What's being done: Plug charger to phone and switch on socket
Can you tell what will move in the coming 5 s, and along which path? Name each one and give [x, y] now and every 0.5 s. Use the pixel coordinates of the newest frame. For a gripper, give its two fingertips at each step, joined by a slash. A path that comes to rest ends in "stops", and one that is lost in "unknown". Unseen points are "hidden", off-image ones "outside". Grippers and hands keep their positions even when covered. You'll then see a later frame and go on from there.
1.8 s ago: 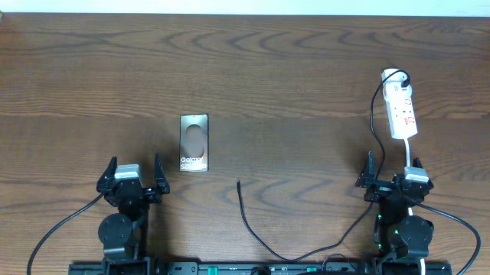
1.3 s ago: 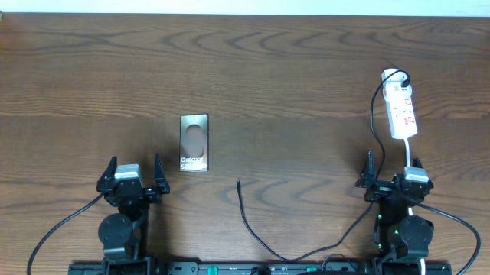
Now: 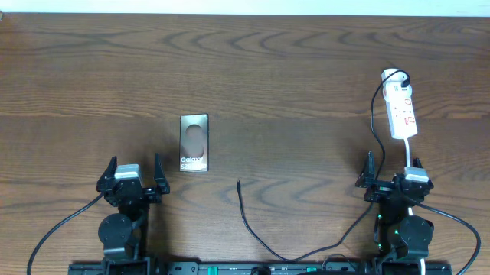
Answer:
robot's left gripper: [117, 158]/[156, 156] [117, 158]/[156, 156] [117, 158]/[156, 156] [117, 158]/[156, 156] [102, 138]/[146, 136] [99, 80]/[143, 81] [115, 82]/[154, 78] [123, 102]/[159, 97] [142, 110]/[180, 106] [164, 127]/[199, 126] [170, 129]/[205, 128]

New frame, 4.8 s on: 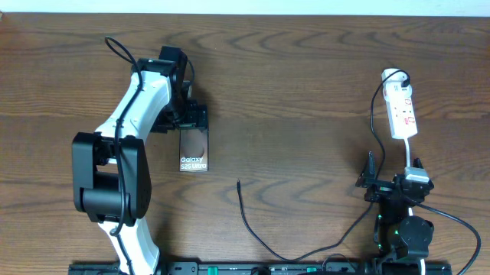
robot's left gripper: [168, 130]/[202, 129] [180, 133]/[213, 135] [175, 133]/[209, 133] [179, 145]/[213, 144] [173, 143]/[207, 141] [173, 142]/[206, 142] [174, 142]/[207, 143] [176, 142]/[210, 143] [177, 141]/[210, 141] [177, 145]/[210, 146] [177, 145]/[210, 144]

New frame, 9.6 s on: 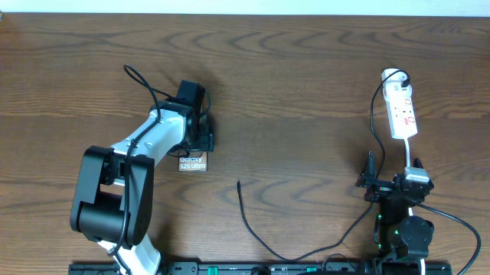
Galaxy smartphone: [193, 143] [193, 143] [192, 142] [202, 126] [221, 105] [230, 96] stops
robot's left gripper: [182, 146]/[207, 146] [182, 146]/[207, 146] [181, 145]/[207, 145] [183, 133]/[210, 132] [213, 117]/[234, 104] [226, 105]/[231, 79] [232, 108]/[233, 77] stops
robot's right gripper: [371, 153]/[414, 160] [371, 153]/[414, 160] [371, 153]/[414, 160] [371, 153]/[414, 160] [371, 153]/[414, 160] [371, 153]/[414, 160] [371, 153]/[414, 160] [371, 153]/[414, 160] [371, 153]/[414, 160] [371, 153]/[414, 160] [379, 148]/[425, 154]

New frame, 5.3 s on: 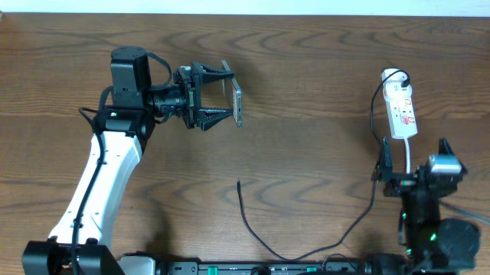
Galaxy smartphone: [232, 93] [227, 88] [217, 93] [204, 108] [208, 115] [212, 115] [214, 115] [215, 115] stops
robot's left gripper: [233, 107]/[233, 75] [231, 104]/[230, 72] [218, 105]/[219, 75] [202, 123]/[205, 93] [202, 126]/[207, 97] [211, 127]/[213, 98] [217, 127]/[217, 97] [217, 128]/[218, 98] [222, 129]/[223, 99] stops
robot's right gripper: [385, 137]/[439, 138] [340, 80]/[375, 72] [297, 76]/[312, 81] [257, 96]/[275, 97] [233, 112]/[252, 106] [218, 118]/[242, 111] [219, 111]/[242, 108] [215, 116]/[233, 113] [218, 116]/[229, 114] [222, 115]/[226, 114] [224, 114]/[225, 114]

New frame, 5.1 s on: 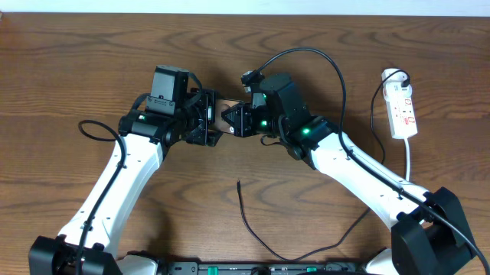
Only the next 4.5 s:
Galaxy smartphone: [219, 115] [249, 106] [256, 97] [231, 89] [208, 86] [206, 86] [207, 86] [179, 85] [143, 90] [123, 96]
robot's left gripper: [221, 129]/[223, 98] [223, 131]/[228, 96] [210, 121]/[214, 87] [202, 103]/[203, 68] [203, 94]/[201, 60] [202, 78]/[201, 75] [200, 78]/[200, 76] [178, 74]/[178, 73] [135, 74]/[136, 73] [115, 76]/[115, 76]
robot's right gripper: [224, 114]/[225, 114] [250, 107]/[250, 107] [261, 93]/[261, 93] [239, 85]/[239, 85] [217, 86]/[217, 86] [216, 86]/[216, 87] [213, 85]/[213, 88] [217, 62]/[217, 102] [248, 60]/[257, 83] [243, 134]/[275, 143]

